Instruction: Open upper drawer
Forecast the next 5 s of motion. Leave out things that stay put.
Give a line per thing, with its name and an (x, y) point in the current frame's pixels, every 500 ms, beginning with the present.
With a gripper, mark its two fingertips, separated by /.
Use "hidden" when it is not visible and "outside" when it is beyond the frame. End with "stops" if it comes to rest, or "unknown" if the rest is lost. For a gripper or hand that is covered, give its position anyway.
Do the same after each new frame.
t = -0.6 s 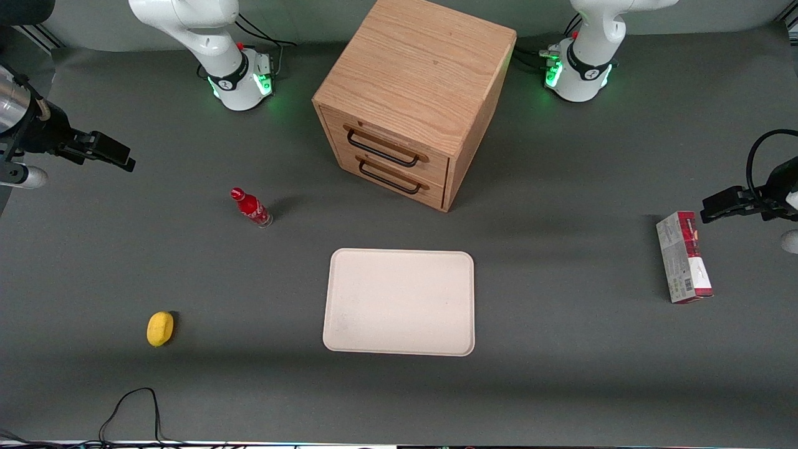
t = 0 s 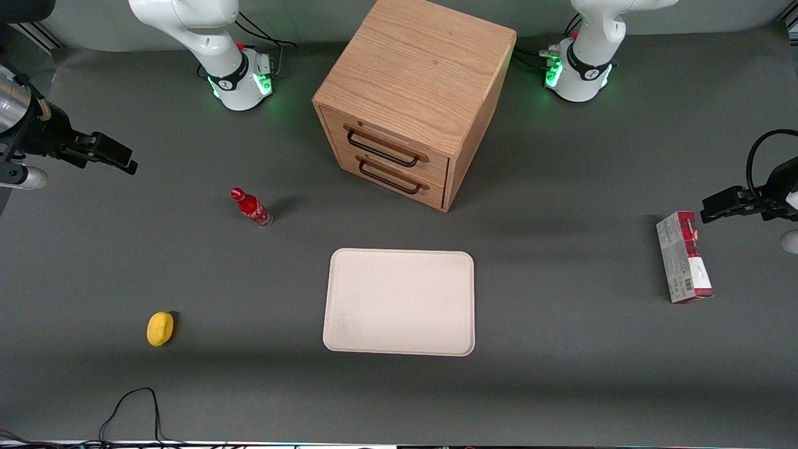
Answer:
wooden upper drawer with black handle: (411, 101) (411, 101) (411, 101) (411, 101) (411, 101) (411, 101) (411, 101) (405, 113) (387, 147) (370, 177) (362, 192)
gripper: (89, 165)/(135, 170) (172, 161)/(222, 152) (274, 151)/(310, 115) (336, 140)/(358, 98) (353, 163)/(370, 124) (362, 180)/(378, 144) (365, 187)/(381, 152) (361, 195)/(376, 159) (340, 230)/(355, 193) (307, 270)/(325, 232) (295, 288)/(315, 251)

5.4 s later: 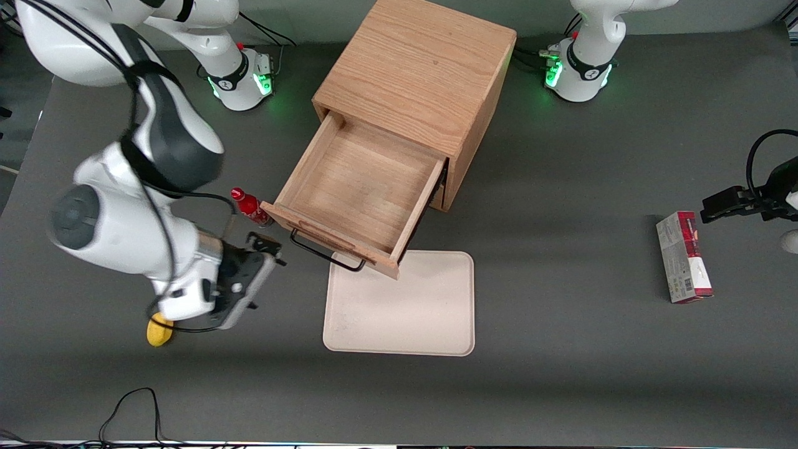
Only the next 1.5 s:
gripper: (255, 304)/(282, 265) (140, 245)/(184, 225) (103, 164)/(147, 163) (111, 152)/(154, 154)

